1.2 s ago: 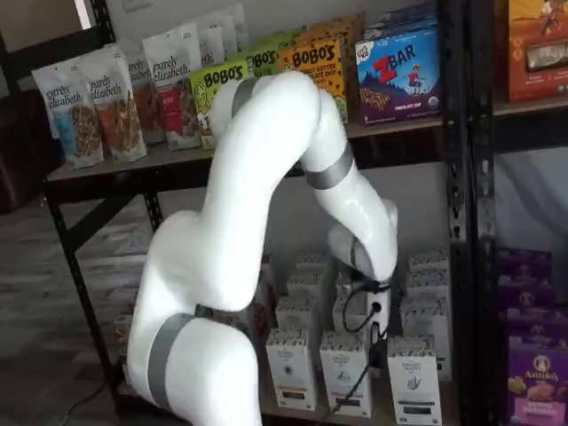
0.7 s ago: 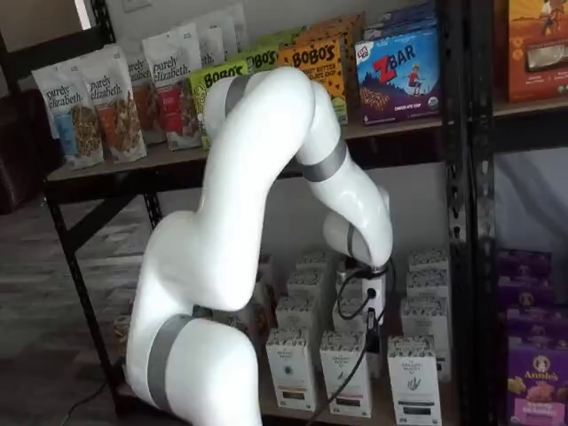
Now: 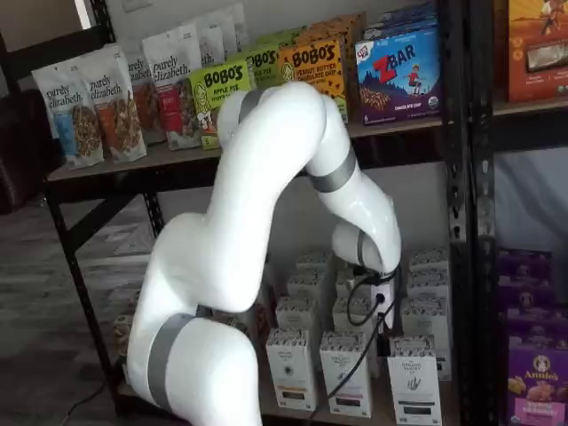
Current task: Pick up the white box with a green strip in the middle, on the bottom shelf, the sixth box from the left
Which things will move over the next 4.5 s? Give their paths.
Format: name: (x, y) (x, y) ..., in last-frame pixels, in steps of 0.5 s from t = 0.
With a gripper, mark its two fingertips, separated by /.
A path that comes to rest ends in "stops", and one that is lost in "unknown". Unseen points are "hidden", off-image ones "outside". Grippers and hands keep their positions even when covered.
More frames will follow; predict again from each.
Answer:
white box with green strip: (414, 382) (414, 382) (414, 382) (414, 382) (414, 382) (414, 382) (412, 383) (398, 390) (384, 398) (376, 402)
gripper: (384, 346)/(386, 316) (395, 351)/(396, 321) (399, 357)/(400, 328) (401, 364)/(402, 335) (402, 367)/(403, 341) (403, 364)/(403, 342) (402, 362)/(402, 346) (397, 372)/(397, 355) (378, 387)/(379, 369) (352, 382)/(355, 363)

